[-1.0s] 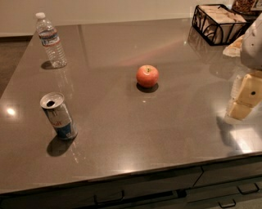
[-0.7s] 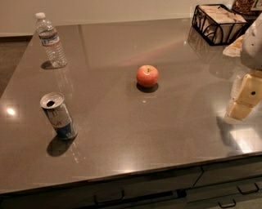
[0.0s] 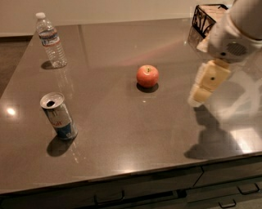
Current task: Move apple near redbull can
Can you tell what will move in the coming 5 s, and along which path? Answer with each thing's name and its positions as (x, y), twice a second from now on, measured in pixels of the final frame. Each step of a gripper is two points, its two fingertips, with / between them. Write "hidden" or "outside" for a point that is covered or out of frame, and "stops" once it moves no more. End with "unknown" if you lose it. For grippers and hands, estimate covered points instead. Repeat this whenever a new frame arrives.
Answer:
red apple: (147, 76) (147, 76) (147, 76) (147, 76) (146, 77) (145, 78) (143, 79) (129, 82) (113, 87) (101, 96) (95, 104)
robot gripper: (194, 103)/(198, 80) (170, 97)/(176, 74) (147, 90)/(153, 69) (137, 91)/(144, 70) (134, 91)/(141, 71) (134, 89)/(140, 73) (134, 88)/(139, 74) (122, 93)/(127, 77) (108, 100)/(111, 82) (97, 111)/(99, 90) (91, 121)/(93, 99)

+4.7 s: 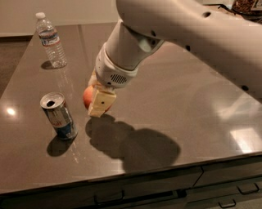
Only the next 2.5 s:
red apple: (97, 99) (93, 107) (91, 113) (91, 117) stops
robot gripper: (94, 115)/(95, 93) (90, 123)/(91, 101) (88, 130)/(89, 107) (89, 134)/(89, 111) (89, 134)/(89, 111) (90, 139)/(88, 106)

